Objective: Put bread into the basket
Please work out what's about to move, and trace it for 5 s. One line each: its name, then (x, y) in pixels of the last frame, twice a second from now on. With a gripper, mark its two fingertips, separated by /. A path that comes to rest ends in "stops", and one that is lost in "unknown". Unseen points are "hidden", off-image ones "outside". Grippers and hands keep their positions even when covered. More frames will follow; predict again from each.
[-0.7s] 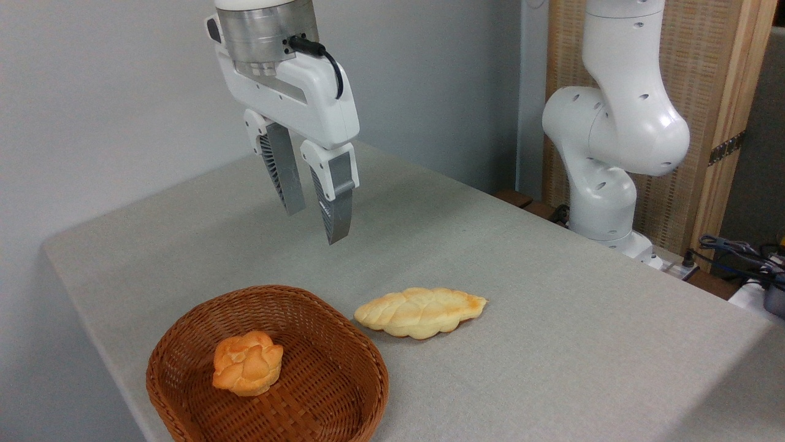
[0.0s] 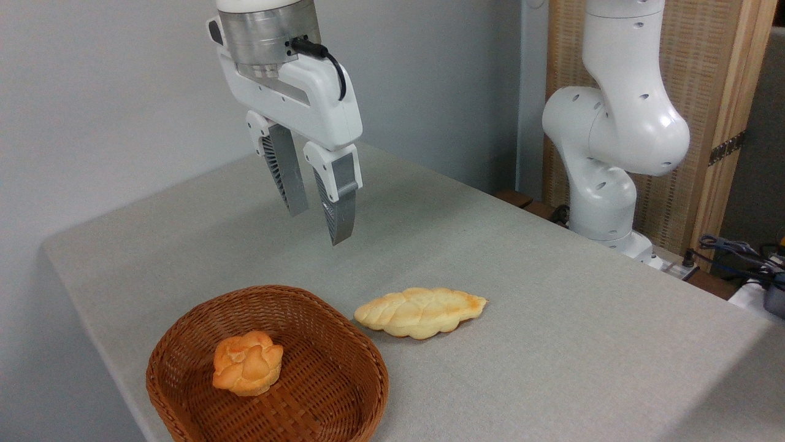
long braided bread: (420, 312) (420, 312) (420, 312) (420, 312) (420, 312) (420, 313) (415, 302) (410, 289) (405, 275) (339, 290) (259, 312)
robot gripper: (342, 241)/(299, 212) (393, 255)/(359, 220) (434, 271)/(410, 231) (432, 300)/(420, 257) (429, 319)/(421, 276) (424, 335)/(417, 297) (418, 324)/(412, 291) (412, 307)/(406, 279) (406, 291)/(401, 266) (346, 305)/(338, 280) (273, 328)/(260, 301)

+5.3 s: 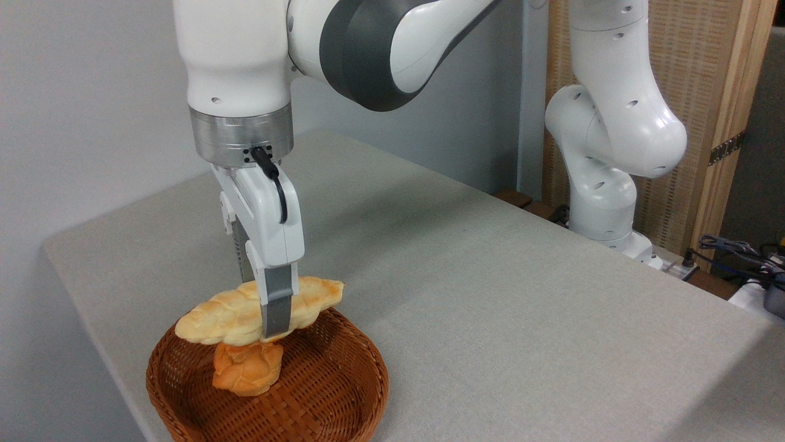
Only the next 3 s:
long braided bread: (259, 311) (261, 319) (273, 353) (293, 406) (300, 427) stops
robot gripper: (276, 335)/(255, 291) (279, 339)/(253, 292) (281, 322)/(252, 276) (284, 292)/(250, 248) (297, 269)/(259, 230) (317, 252)/(276, 218) (337, 234)/(293, 206)

